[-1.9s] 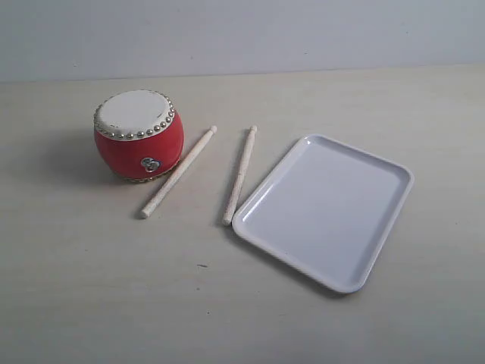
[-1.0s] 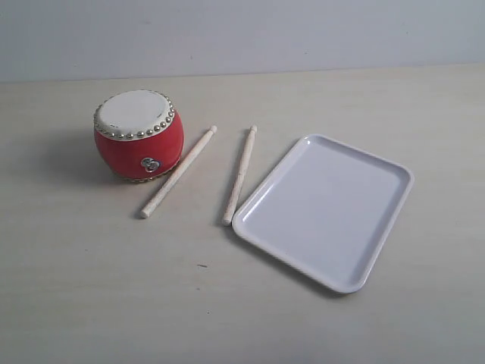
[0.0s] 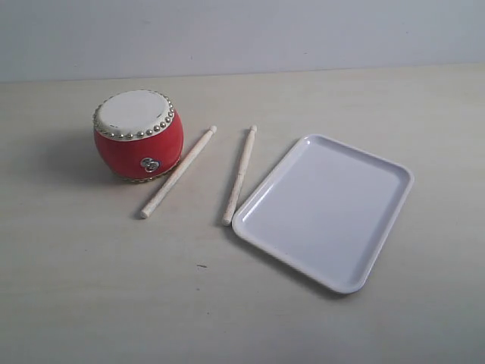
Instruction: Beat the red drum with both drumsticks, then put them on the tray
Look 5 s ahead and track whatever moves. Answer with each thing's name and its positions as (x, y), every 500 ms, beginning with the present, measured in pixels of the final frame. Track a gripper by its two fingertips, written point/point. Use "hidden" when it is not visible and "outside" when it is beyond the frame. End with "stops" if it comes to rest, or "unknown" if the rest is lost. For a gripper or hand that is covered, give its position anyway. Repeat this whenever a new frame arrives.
wooden drumstick: (178, 173) (178, 173) (178, 173) (178, 173) (178, 173) (178, 173) (178, 173) (179, 172) (187, 169) (222, 159) (296, 148)
robot's left gripper: outside outside outside (116, 184)/(116, 184) (135, 196)/(159, 203) (142, 201)/(165, 206) (143, 206)/(167, 211) (144, 213)/(167, 218) (152, 216)/(163, 218) (180, 198)/(191, 200) (278, 221)/(290, 223)

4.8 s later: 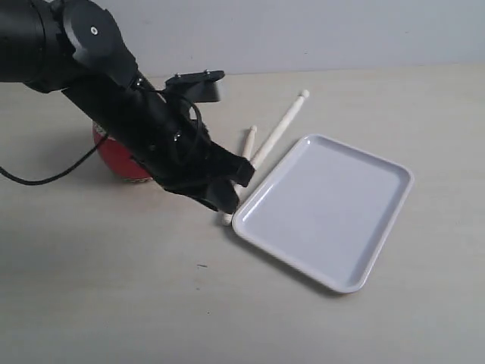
wooden drumstick: (267, 147) (339, 149) (405, 151) (447, 162) (477, 200) (477, 232) (476, 263) (476, 273) (477, 270) (476, 274) (474, 276)
robot's left gripper: (228, 207)/(240, 210) (319, 229)/(331, 228) (352, 226)/(365, 221) (404, 277)/(421, 274) (436, 290)/(456, 286) (462, 314)/(483, 314) (418, 289)/outside (258, 173)/(298, 174) (207, 174)/(247, 182) (213, 188)/(248, 194) (215, 186)/(249, 192)
robot's right gripper: outside outside (453, 251)/(453, 251) (472, 218)/(447, 248) (465, 227)/(441, 256) (455, 239)/(448, 249) (468, 222)/(461, 233) (475, 215)/(467, 226) (478, 213)/(473, 223) (472, 220)/(467, 230) (465, 227)/(460, 236)

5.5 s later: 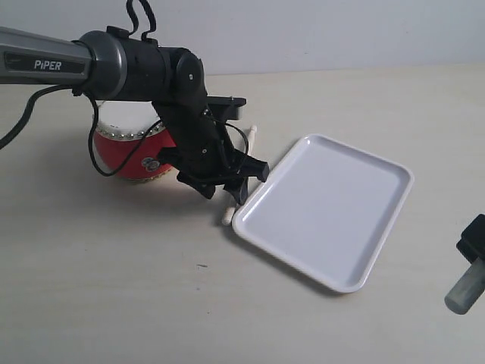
wooden drumstick: (240, 176) (240, 176) (240, 176) (240, 176) (239, 176) (236, 175) (233, 175) (230, 175) (229, 175) (228, 175) (224, 174)
robot's left gripper: (214, 196)/(247, 202) (213, 200)/(245, 206) (215, 205)/(248, 210) (214, 208)/(246, 214) (209, 206)/(241, 210) (201, 205)/(234, 209) (200, 210)/(233, 215) (208, 217)/(220, 219) (208, 219)/(220, 221) (201, 219)/(229, 223) (195, 216)/(222, 222)

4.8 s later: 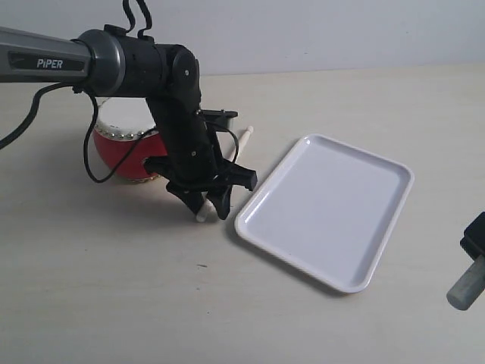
wooden drumstick: (475, 275) (475, 273) (478, 272) (478, 221) (442, 123) (295, 130) (175, 140) (166, 157) (172, 156) (167, 142) (170, 153)
wooden drumstick: (226, 174) (223, 174) (232, 159) (252, 106) (242, 55) (128, 112) (41, 160) (59, 175) (70, 159) (66, 120) (62, 115)
robot's left gripper: (198, 217)/(225, 223) (196, 220)/(208, 223) (202, 217)/(213, 220) (229, 125)/(242, 127) (209, 150)/(223, 154) (79, 223)/(94, 226) outside/(6, 247) (18, 244)/(32, 248) (35, 219)/(48, 222) (23, 181)/(37, 185) (40, 211)/(53, 214)
robot's right gripper: (466, 227)/(462, 236) (468, 225)/(465, 233) (470, 223)/(467, 232) outside (383, 129)/(393, 136) (229, 256)/(242, 254) (170, 181)/(182, 180) (166, 204)/(178, 203) (178, 198)/(189, 197) (161, 163)/(172, 164) (168, 193)/(180, 193)

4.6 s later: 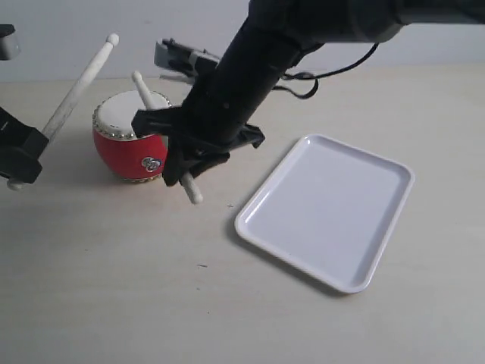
wooden drumstick: (165, 138) (171, 156) (177, 175) (165, 142) (163, 197) (127, 95) (155, 186) (125, 110) (133, 87) (145, 199) (179, 89)
wooden drumstick: (64, 111) (62, 116) (59, 121) (73, 150) (55, 133) (89, 201) (67, 146) (86, 180) (83, 201) (27, 112) (17, 114)
robot's left gripper: (25, 173)/(39, 177) (44, 240)/(57, 243) (45, 231)/(58, 233) (48, 220)/(61, 222) (33, 214)/(47, 215) (72, 270)/(86, 270) (45, 217)/(59, 218) (71, 251)/(84, 251) (64, 276)/(77, 276) (21, 214)/(35, 216) (23, 218)/(37, 220)
robot's right gripper: (165, 181)/(177, 182) (163, 171)/(175, 172) (165, 207)/(177, 208) (155, 196)/(167, 197) (151, 249)/(162, 249) (108, 164)/(121, 165) (149, 256)/(160, 255) (111, 177)/(123, 177) (123, 165)/(134, 165) (130, 252)/(140, 253) (157, 143)/(169, 142)

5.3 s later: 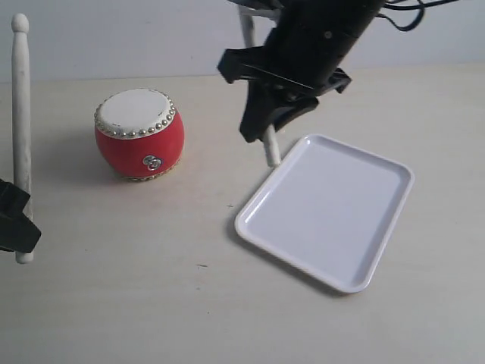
wooden drumstick: (256, 70) (362, 144) (374, 158) (376, 180) (370, 196) (379, 215) (370, 207) (371, 213) (367, 213) (357, 212) (342, 210)
wooden drumstick: (22, 140) (33, 134) (35, 135) (37, 136) stops
robot's left gripper: (23, 242)/(37, 243) (40, 238)/(53, 238) (41, 238)/(54, 239) (46, 240)/(59, 241) stops
robot's right gripper: (249, 138)/(260, 138) (336, 199)/(347, 202) (330, 203)/(340, 210) (338, 227)/(348, 234) (338, 242)/(350, 249) (335, 265)/(346, 273) (330, 248)/(341, 257) (336, 251)/(347, 258) (330, 249)/(340, 257) (328, 247)/(342, 259) (324, 241)/(345, 259)

